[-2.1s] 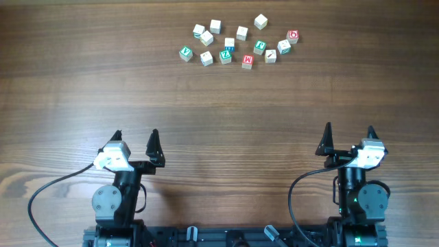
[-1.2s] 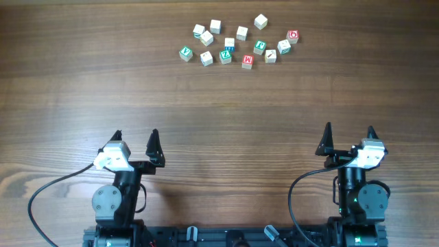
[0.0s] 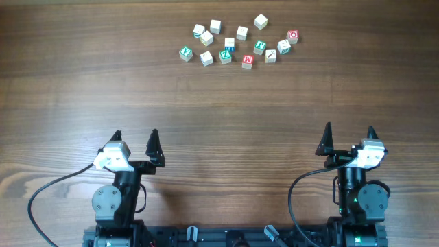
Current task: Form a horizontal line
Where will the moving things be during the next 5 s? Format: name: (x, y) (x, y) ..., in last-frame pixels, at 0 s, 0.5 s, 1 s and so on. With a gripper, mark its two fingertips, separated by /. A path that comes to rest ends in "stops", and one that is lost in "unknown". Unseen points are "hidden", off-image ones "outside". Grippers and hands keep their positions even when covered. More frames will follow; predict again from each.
robot's left gripper: (121, 131)/(155, 130) (127, 129)/(162, 132) (126, 111)/(163, 119) (126, 60)/(163, 63) (152, 23)/(194, 24) (176, 28)/(215, 30) (192, 49)/(219, 41) (197, 55)/(220, 44) (199, 59)/(218, 49) (202, 58)/(212, 54) (200, 64)/(208, 61)

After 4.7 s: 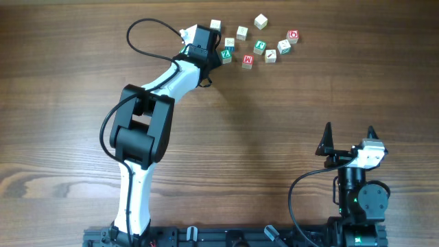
robot's left gripper: (203, 58)/(212, 55) (197, 56)/(204, 54) (185, 82)/(194, 81) (165, 118)/(173, 116) (143, 119)/(151, 116) (146, 128)/(154, 127) (140, 125)/(148, 124) (146, 122)/(153, 123) (152, 125)/(159, 126) (152, 123)/(159, 124) (150, 122)/(161, 123)

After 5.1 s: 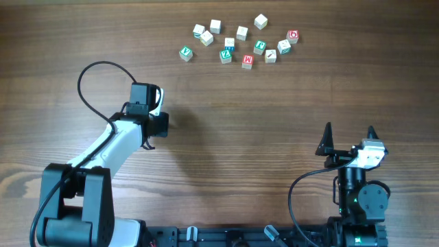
robot's left gripper: (150, 122)/(161, 123) (151, 118)/(161, 119) (149, 121)/(162, 123) (149, 127)/(161, 129) (147, 126)/(163, 128) (135, 113)/(168, 115) (112, 107)/(154, 110) (112, 143)/(152, 146) (104, 139)/(147, 141) (98, 141)/(143, 143) (98, 152)/(143, 154)
robot's right gripper: (329, 123)/(369, 127) (329, 123)/(368, 127) (329, 123)/(368, 127) (329, 123)/(368, 127) (329, 123)/(368, 127) (329, 123)/(368, 127) (329, 123)/(368, 127) (329, 123)/(368, 127) (329, 123)/(368, 126) (325, 122)/(351, 127) (315, 127)/(334, 119)

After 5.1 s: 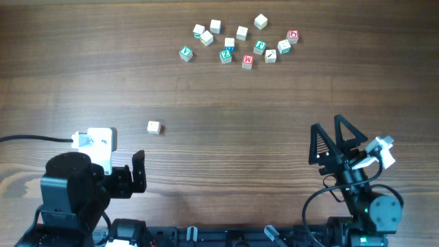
robot's right gripper: (315, 124)/(337, 115) (309, 69)/(339, 70) (267, 29)/(300, 29) (227, 19)/(256, 16) (217, 30)/(245, 30) (216, 35)/(237, 38) (222, 39)/(238, 42) (226, 40)/(234, 42) (225, 25)/(234, 26) (187, 83)/(196, 84) (181, 112)/(190, 113)

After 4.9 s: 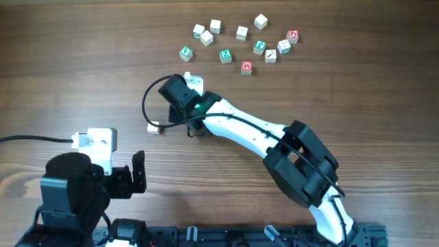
red M block: (246, 68) (246, 68) (246, 68) (246, 68) hidden hidden hidden hidden (204, 114) hidden hidden
robot's right gripper: (179, 111)/(188, 111) (178, 119)/(186, 120) (168, 123)/(183, 125) (172, 114)/(190, 116) (192, 77)/(218, 74) (221, 46)/(243, 45) (239, 49)/(257, 52) (246, 64)/(253, 65) (218, 90)/(226, 91) (191, 117)/(199, 117) (189, 118)/(200, 119)

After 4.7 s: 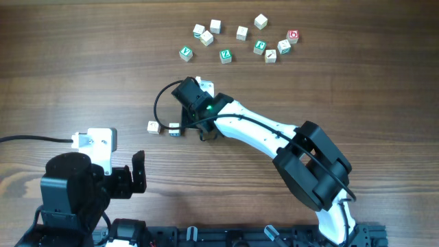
robot's left gripper: (98, 152)/(143, 154) (98, 152)/(143, 154) (98, 152)/(143, 154) (98, 152)/(143, 154) (103, 138)/(148, 142) (135, 119)/(137, 118) (103, 102)/(103, 102) (89, 106)/(89, 106) (124, 120)/(124, 120) (131, 124)/(131, 124) (136, 132)/(136, 132)
robot's right gripper: (191, 117)/(199, 117) (186, 118)/(199, 119) (191, 110)/(205, 112) (216, 119)/(223, 120) (215, 120)/(221, 121) (218, 118)/(223, 119) (220, 120)/(224, 120) (219, 119)/(224, 120) (219, 124)/(225, 125) (213, 126)/(219, 128) (211, 126)/(216, 127)

